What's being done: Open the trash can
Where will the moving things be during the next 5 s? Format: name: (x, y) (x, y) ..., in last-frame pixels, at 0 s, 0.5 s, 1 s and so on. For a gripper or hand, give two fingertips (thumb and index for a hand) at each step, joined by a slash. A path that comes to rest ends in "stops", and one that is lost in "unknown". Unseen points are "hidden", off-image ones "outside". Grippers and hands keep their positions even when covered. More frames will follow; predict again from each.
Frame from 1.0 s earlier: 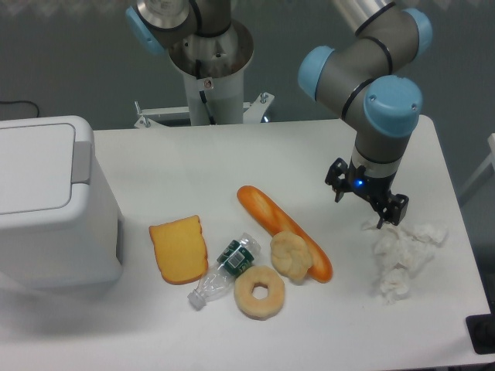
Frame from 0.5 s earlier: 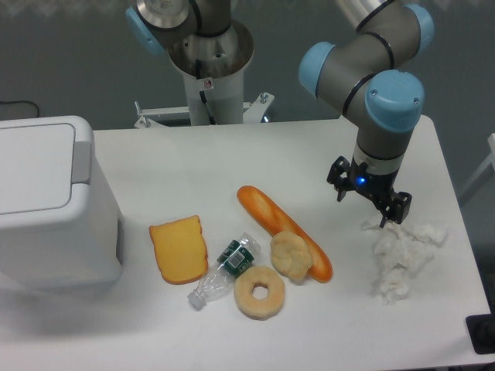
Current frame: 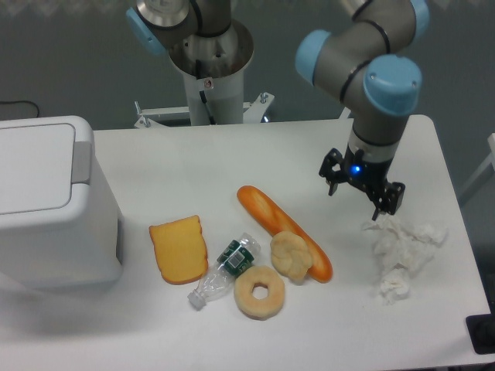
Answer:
white lidded trash can: (53, 201) (53, 201) (55, 200) (65, 199) stops
human hand: outside outside (33, 271)/(4, 268) (43, 270)/(8, 256) outside outside outside outside outside outside outside
gripper: (374, 217)/(335, 194) (354, 197)/(308, 182) (301, 181)/(278, 175) (282, 174)/(268, 170) (267, 168)/(261, 166) (233, 161)/(226, 159) (154, 164)/(147, 162) (122, 164)/(116, 161) (114, 163)/(108, 160) (117, 169)/(111, 166) (116, 169)/(110, 166)

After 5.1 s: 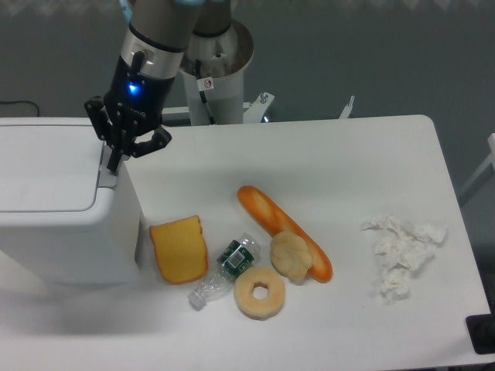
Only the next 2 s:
gripper: (117, 169)/(110, 166) (119, 170)/(112, 167) (175, 184)/(120, 160) (317, 218)/(269, 202) (371, 234)/(330, 211)

